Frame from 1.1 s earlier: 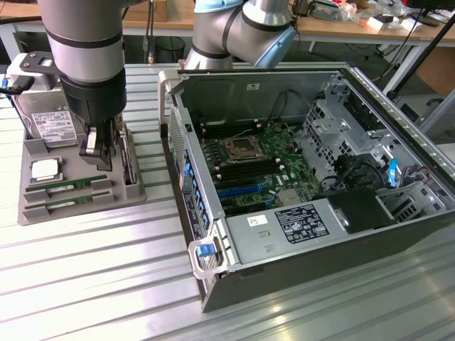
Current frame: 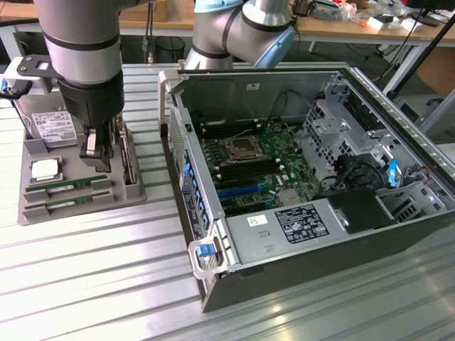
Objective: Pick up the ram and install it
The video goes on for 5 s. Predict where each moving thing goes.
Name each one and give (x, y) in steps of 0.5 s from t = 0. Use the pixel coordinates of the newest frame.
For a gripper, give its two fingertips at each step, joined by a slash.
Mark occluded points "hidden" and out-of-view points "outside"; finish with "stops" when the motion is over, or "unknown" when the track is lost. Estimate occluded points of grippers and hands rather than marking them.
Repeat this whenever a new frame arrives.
gripper: (108, 157)/(106, 170) (96, 159)/(93, 172) (88, 160)/(85, 173) (86, 161)/(83, 174) (86, 161)/(83, 174) (86, 162)/(83, 175) (86, 163)/(84, 176) (87, 164)/(84, 177) (84, 165)/(81, 178) stops

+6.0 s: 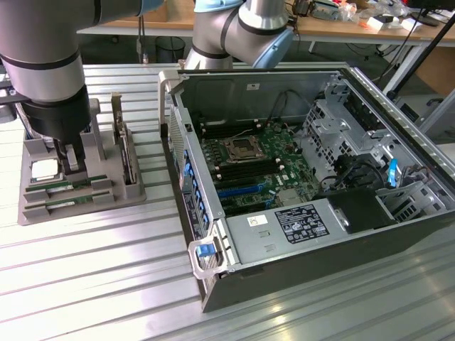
gripper: (78, 171)/(81, 183) (71, 174)/(74, 186) (70, 175)/(73, 187) (67, 176)/(70, 189) (66, 177)/(69, 190) (66, 179)/(69, 191) (66, 181)/(69, 193) (67, 183)/(70, 195) (67, 185)/(70, 197) (67, 186)/(70, 198) (68, 189)/(71, 201)

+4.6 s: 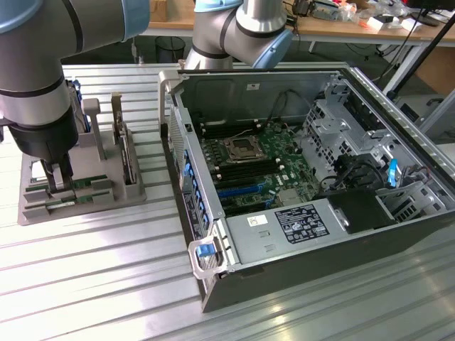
gripper: (68, 186)/(70, 198) (69, 189)/(71, 201) (70, 191)/(72, 203) (71, 193)/(72, 205) (71, 193)/(73, 206) (72, 195)/(72, 204) stops

